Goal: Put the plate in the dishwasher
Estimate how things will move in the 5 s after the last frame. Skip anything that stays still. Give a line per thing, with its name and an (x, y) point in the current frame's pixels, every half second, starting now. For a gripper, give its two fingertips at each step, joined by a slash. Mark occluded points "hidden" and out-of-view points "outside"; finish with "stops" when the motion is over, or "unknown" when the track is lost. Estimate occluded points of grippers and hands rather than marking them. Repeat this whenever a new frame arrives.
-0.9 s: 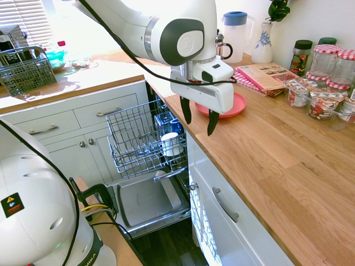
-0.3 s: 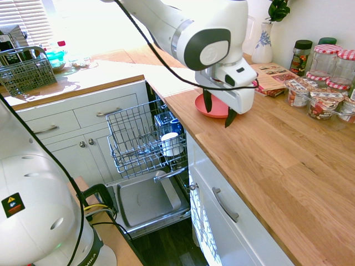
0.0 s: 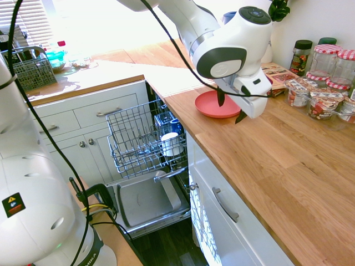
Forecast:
red plate: (221, 104) (220, 103) (216, 101) (212, 100) (206, 92) (145, 54) (133, 80) (137, 105) (134, 115) (131, 127) (129, 132)
robot gripper: (220, 106)/(236, 124) (223, 101)/(238, 117) (221, 104)/(230, 115) (223, 106)/(227, 113) (221, 94)/(224, 98) (159, 43)/(161, 45) (139, 64)/(141, 65) (134, 87)/(137, 87) (130, 97)/(133, 96) (130, 110)/(133, 110) (129, 114)/(132, 115)

